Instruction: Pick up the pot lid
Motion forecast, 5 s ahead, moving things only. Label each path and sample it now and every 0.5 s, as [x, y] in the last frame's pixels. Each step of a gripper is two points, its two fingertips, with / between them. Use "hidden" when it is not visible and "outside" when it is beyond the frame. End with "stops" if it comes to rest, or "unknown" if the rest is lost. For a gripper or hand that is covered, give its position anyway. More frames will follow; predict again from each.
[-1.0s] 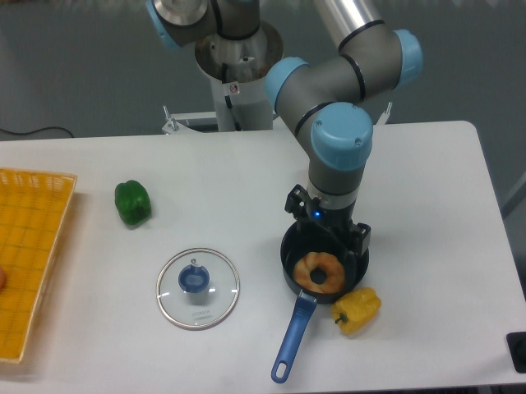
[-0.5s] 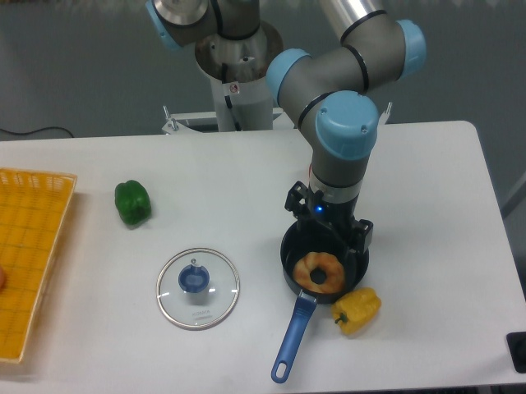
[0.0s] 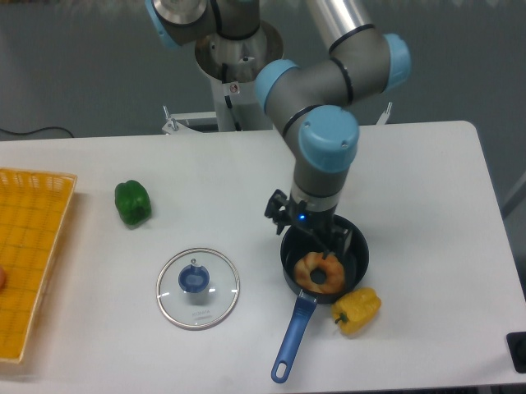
gripper: [329, 253]/[287, 230] [284, 260]/[241, 241] [241, 270]/[197, 257] [219, 281]/[176, 268] [217, 281]/[175, 270] [216, 284]/[174, 272] [215, 284]/[173, 273] [212, 284]/[171, 273] [209, 285]/[173, 274] [206, 285]/[177, 276] [204, 288]/[179, 280]

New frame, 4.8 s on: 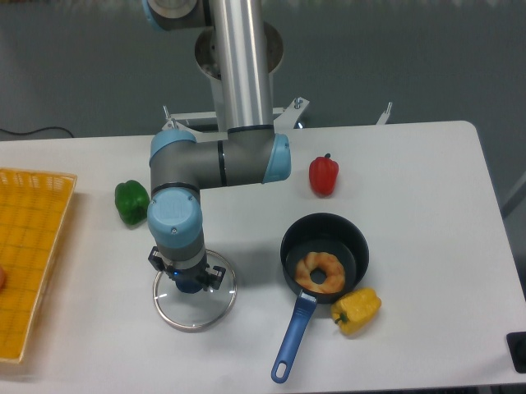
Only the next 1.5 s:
glass pot lid with blue knob: [195, 289] [199, 291] [222, 273] [261, 254]
gripper: [204, 285]/[178, 277] [206, 291]/[181, 281] [229, 272]/[207, 259] [271, 251]/[250, 236]

